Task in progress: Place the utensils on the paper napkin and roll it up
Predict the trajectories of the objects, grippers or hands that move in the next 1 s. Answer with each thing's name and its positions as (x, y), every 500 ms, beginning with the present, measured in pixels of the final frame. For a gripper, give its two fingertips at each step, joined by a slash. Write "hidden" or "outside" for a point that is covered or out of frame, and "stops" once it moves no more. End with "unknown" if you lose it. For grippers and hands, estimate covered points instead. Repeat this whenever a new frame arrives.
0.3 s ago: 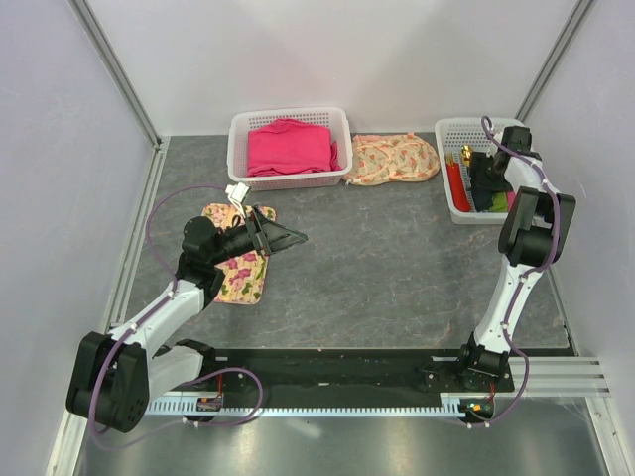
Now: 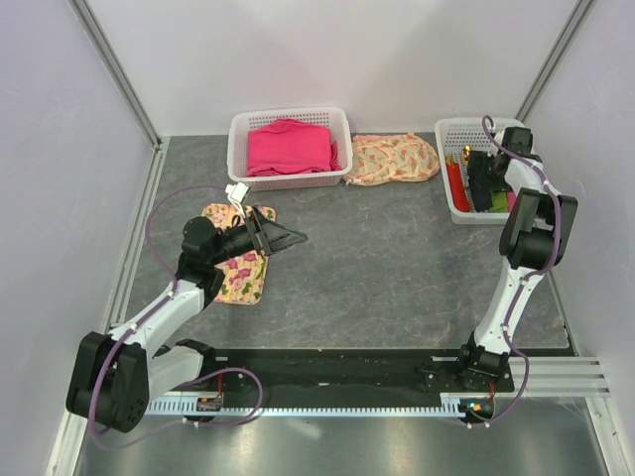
robot's left gripper: (303, 237)/(306, 236) (301, 239)/(306, 236) (257, 177)/(276, 174)
robot's right gripper: (468, 187)/(496, 190) (470, 168)/(499, 171) (446, 139)/(477, 137)

